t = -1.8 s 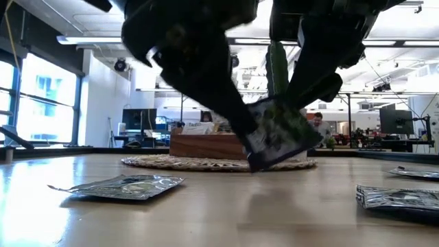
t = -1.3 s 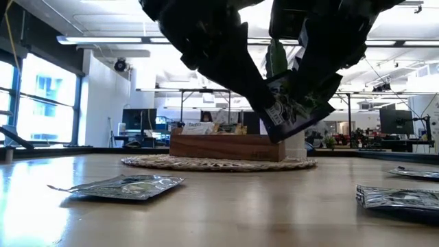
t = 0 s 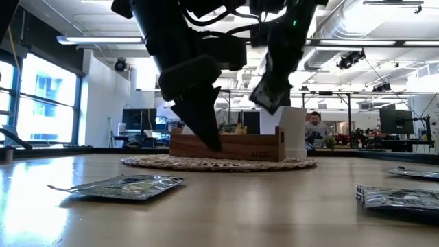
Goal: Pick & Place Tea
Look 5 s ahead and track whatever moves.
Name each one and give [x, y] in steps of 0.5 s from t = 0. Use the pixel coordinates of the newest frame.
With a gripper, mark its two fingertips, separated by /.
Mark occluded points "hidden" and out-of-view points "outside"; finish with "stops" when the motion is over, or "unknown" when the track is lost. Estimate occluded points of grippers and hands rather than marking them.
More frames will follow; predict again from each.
dark green tea packet: [270, 93] [263, 117] hidden hidden hidden hidden hidden hidden hidden hidden hidden
foil tea packet: [420, 174] [420, 174] [420, 174] [420, 174] [420, 174] [420, 174] [419, 174] [416, 174] [399, 169] [332, 144] [265, 118]
robot's left gripper: [216, 146]/[218, 150] [216, 144]/[219, 148] [213, 140]/[216, 146] [195, 136]/[199, 140] [148, 86]/[146, 87] [158, 91]/[158, 85] [204, 63]/[208, 48] [207, 60]/[211, 45] [207, 60]/[211, 46] [203, 51]/[205, 36] [199, 55]/[200, 40]
robot's right gripper: [272, 92]/[272, 92] [264, 117]/[264, 117] [267, 123]/[267, 125] [256, 101]/[256, 103] [317, 63]/[314, 66] [393, 93]/[378, 99] outside/[407, 149] [429, 186]/[386, 178] [411, 180]/[389, 177] [283, 99]/[283, 99] [256, 93]/[256, 93]

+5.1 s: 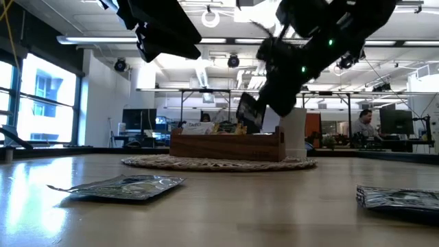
foil tea packet: [251, 113] [261, 129] [262, 137] stops
foil tea packet: [407, 200] [407, 200] [407, 200] [407, 200] [407, 200] [407, 200] [407, 200] [407, 201] [398, 194] [378, 187] [357, 185]
robot's left gripper: [199, 55]/[200, 40] [201, 56]/[202, 43] [201, 56]/[202, 43] [201, 56]/[202, 44] [185, 50]/[179, 30] [163, 69]/[153, 41] [184, 65]/[175, 38] [179, 72]/[170, 46] [178, 76]/[168, 52] [182, 80]/[174, 58] [182, 80]/[174, 58]
robot's right gripper: [256, 104]/[256, 104] [265, 124]/[265, 124] [265, 130]/[266, 125] [259, 103]/[260, 101] [268, 73]/[268, 74] [282, 107]/[281, 107] [371, 87]/[351, 98] [378, 178]/[346, 177] [379, 213]/[347, 200] [335, 198]/[334, 197] [347, 101]/[332, 105]

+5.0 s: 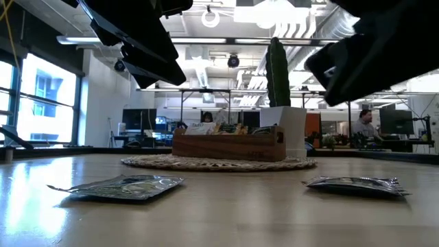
foil tea packet: [357, 185] [345, 187] [339, 183] [332, 181] [325, 178] [318, 176] [316, 175] [318, 175] [333, 178] [347, 180] [353, 181]
robot's left gripper: [182, 80]/[174, 58] [186, 81]/[180, 61] [186, 81]/[180, 62] [186, 81]/[180, 62] [184, 83]/[178, 64] [183, 84]/[177, 65] [183, 84]/[177, 65] [183, 84]/[177, 65] [183, 84]/[177, 66] [184, 84]/[178, 65] [185, 85]/[181, 66]
robot's right gripper: [347, 101]/[332, 105] [356, 197]/[321, 180] [350, 211]/[336, 205] [323, 176]/[323, 176] [302, 151]/[301, 150] [320, 164]/[304, 156] [322, 185]/[308, 178] [326, 188]/[318, 186] [317, 184]/[303, 179] [372, 178]/[336, 172] [374, 183]/[338, 172]

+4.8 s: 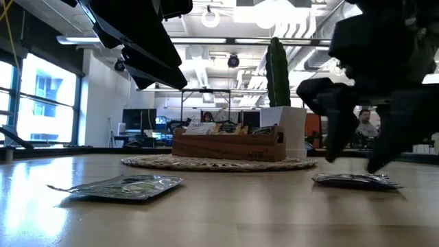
foil tea packet: [356, 181] [349, 181] [322, 167] [247, 83] [265, 119] [265, 128] [264, 133] [268, 135] [273, 137] stops
wooden tea box: [229, 145] [229, 145] [229, 145] [229, 145] [229, 145] [230, 145] [230, 145] [232, 145] [238, 145] stops
robot's left gripper: [184, 84]/[178, 65] [185, 85]/[181, 66] [185, 85]/[180, 67] [191, 85]/[188, 68] [192, 85]/[188, 68] [193, 85]/[190, 69] [192, 86]/[189, 70] [192, 85]/[189, 70] [192, 86]/[189, 70] [190, 87]/[187, 72] [120, 132]/[98, 113]
robot's right gripper: [364, 173]/[327, 163] [378, 207]/[345, 198] [345, 198]/[344, 197] [257, 82]/[257, 81] [271, 114]/[270, 113] [273, 123]/[271, 121] [273, 122]/[267, 117] [254, 125]/[251, 123] [267, 145]/[267, 145] [247, 118]/[247, 118] [227, 73]/[227, 73]

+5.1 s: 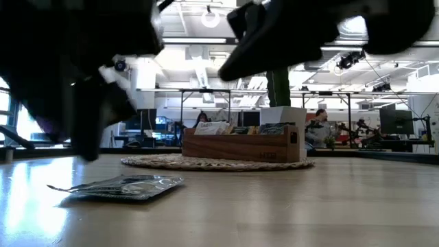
green foil tea packet: [123, 187] [136, 185] [173, 188] [182, 191] [179, 188] [176, 184] [175, 181] [180, 179] [195, 173] [208, 157] [248, 88]
robot's left gripper: [95, 156]/[68, 138] [66, 193]/[32, 191] [143, 178]/[136, 177] [149, 176]/[147, 161] [143, 179]/[150, 163] [156, 172]/[163, 155] [142, 182]/[147, 173] [161, 175]/[166, 166] [183, 167]/[184, 167] [199, 144]/[199, 144] [243, 77]/[243, 77]
robot's right gripper: [220, 77]/[220, 77] [165, 162]/[165, 162] [199, 192]/[199, 192] [214, 182]/[214, 182] [228, 205]/[228, 205] [218, 191]/[218, 191] [221, 192]/[221, 192] [213, 180]/[213, 180] [207, 180]/[207, 179] [240, 116]/[236, 115] [365, 81]/[362, 81]

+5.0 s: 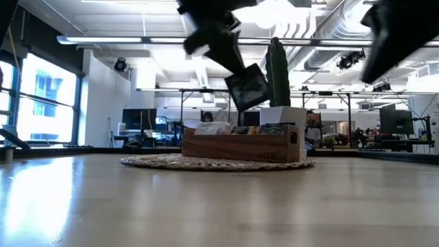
green foil tea packet: [248, 88] [265, 115] [266, 123] [269, 129] [270, 132] [271, 134] stops
robot's left gripper: [243, 77]/[243, 77] [261, 99]/[261, 99] [263, 106]/[263, 106] [264, 102]/[263, 109] [218, 62]/[221, 63] [138, 1]/outside [102, 28]/[99, 16] [125, 26]/[122, 15] [125, 48]/[123, 38] [117, 43]/[112, 33] [117, 47]/[112, 38]
robot's right gripper: [365, 81]/[362, 81] [425, 104]/[425, 104] [418, 102]/[418, 103] [404, 87]/[404, 87] [392, 41]/[392, 41] outside outside outside outside outside [385, 29]/[381, 31]

